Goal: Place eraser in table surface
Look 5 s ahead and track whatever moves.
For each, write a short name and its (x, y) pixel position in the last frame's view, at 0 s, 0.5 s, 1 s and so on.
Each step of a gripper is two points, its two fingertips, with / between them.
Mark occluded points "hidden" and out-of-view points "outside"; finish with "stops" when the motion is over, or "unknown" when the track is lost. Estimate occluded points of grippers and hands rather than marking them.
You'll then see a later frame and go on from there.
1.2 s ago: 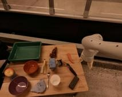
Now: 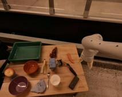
black rectangular eraser: (74, 83) (74, 83) (74, 83) (74, 83) (74, 83) (75, 83) (76, 83) (76, 82) (75, 81) (71, 77) (68, 77)
robot's right gripper: (80, 63)/(92, 68) (79, 64)/(91, 69) (75, 70)/(87, 74) (74, 75)/(84, 80) (73, 77)/(84, 82) (74, 78)/(84, 82) (77, 78)/(80, 80) (77, 77)/(78, 78) (76, 76)/(76, 76) (72, 72)/(73, 72) (67, 71)/(68, 71)

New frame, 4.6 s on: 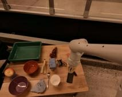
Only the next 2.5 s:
black rectangular eraser: (71, 77) (67, 77) (64, 77) (63, 78) stops
robot's right gripper: (71, 72)/(72, 72) (66, 71)/(67, 71) (64, 73)/(65, 73) (59, 73)/(66, 74) (57, 73)/(68, 74) (58, 70)/(69, 72)

